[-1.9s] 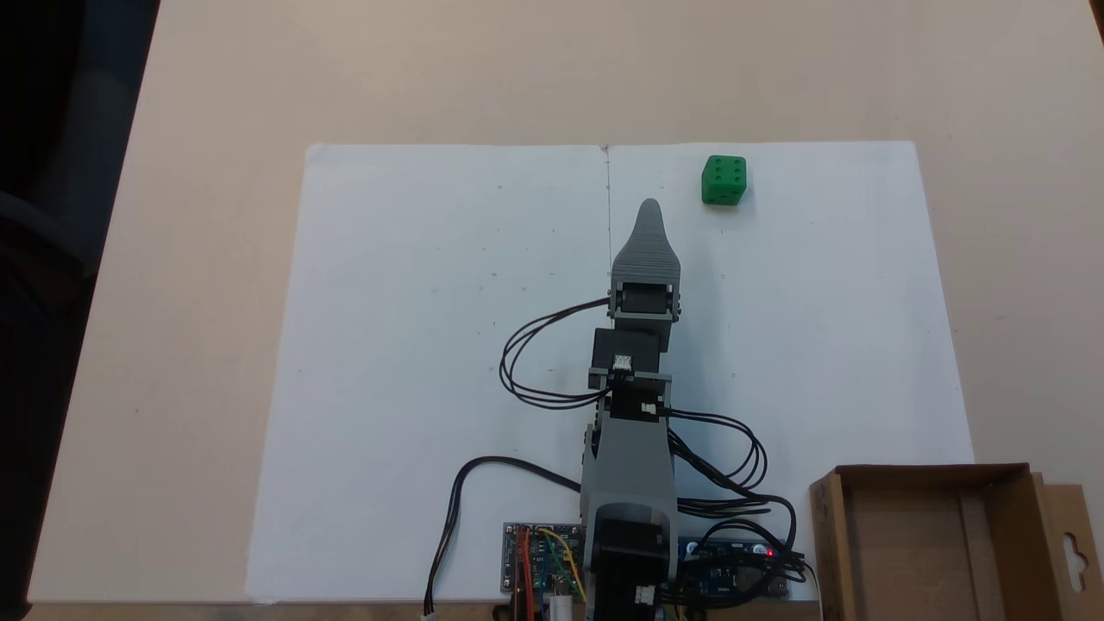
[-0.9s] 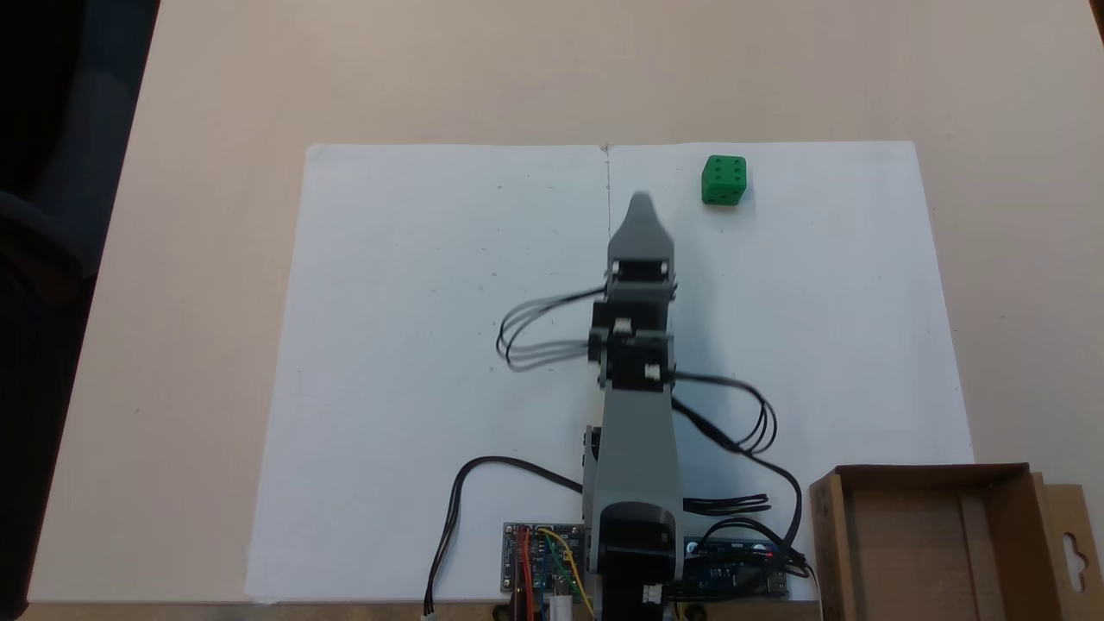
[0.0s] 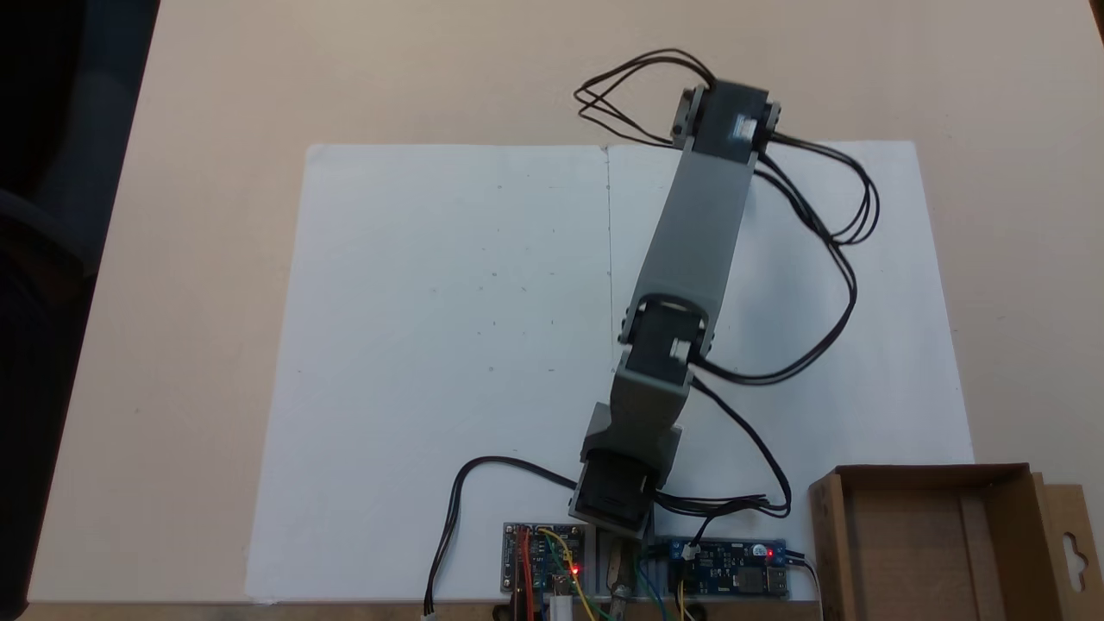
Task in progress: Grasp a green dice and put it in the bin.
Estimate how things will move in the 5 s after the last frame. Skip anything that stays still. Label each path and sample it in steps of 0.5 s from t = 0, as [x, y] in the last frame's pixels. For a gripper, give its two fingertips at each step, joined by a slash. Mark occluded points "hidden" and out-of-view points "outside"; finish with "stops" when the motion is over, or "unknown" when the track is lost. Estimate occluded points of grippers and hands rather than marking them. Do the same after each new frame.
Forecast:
gripper: [757, 14]/[732, 82] [773, 53]/[746, 113] [793, 61]/[755, 112] [797, 57]/[757, 107] [779, 67]/[740, 114] [777, 67]/[739, 114] [776, 69]/[739, 115] [772, 78]/[736, 122] stops

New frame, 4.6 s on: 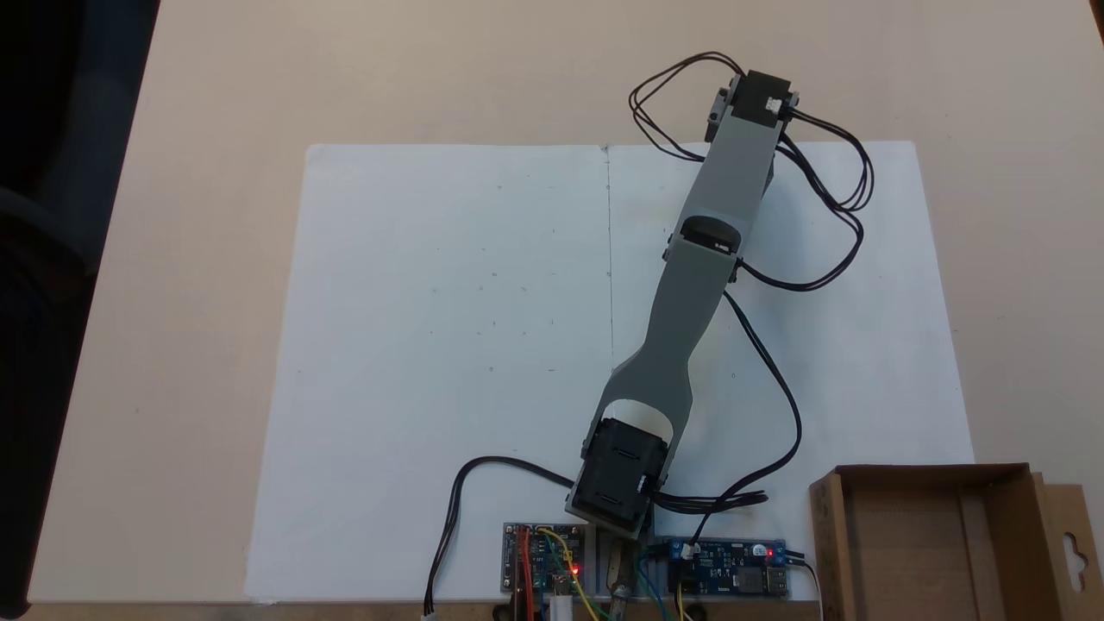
gripper: [776, 79]/[743, 119] [772, 86]/[744, 120] [760, 96]/[741, 119] [920, 49]/[895, 81] outside outside outside/[1076, 551] outside/[1062, 550] outside outside outside/[912, 69]

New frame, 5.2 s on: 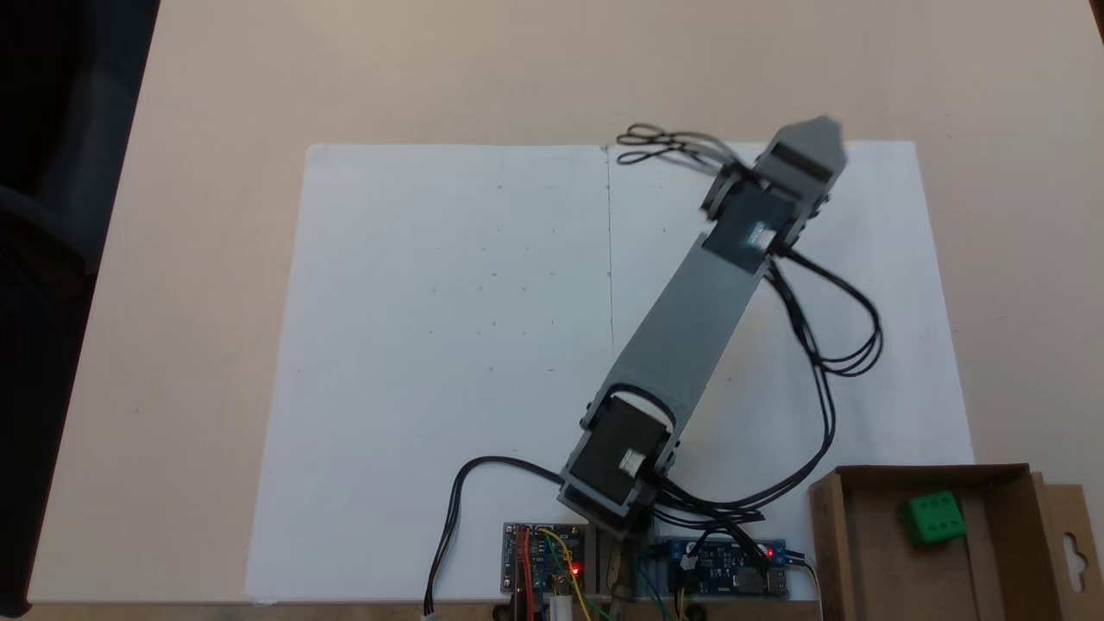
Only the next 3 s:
gripper: [864, 27]/[829, 92] [699, 126]/[683, 177] [636, 171]/[624, 207] [625, 193]/[612, 211] [637, 212]/[620, 206] [643, 222]/[626, 208] [644, 222]/[628, 208]

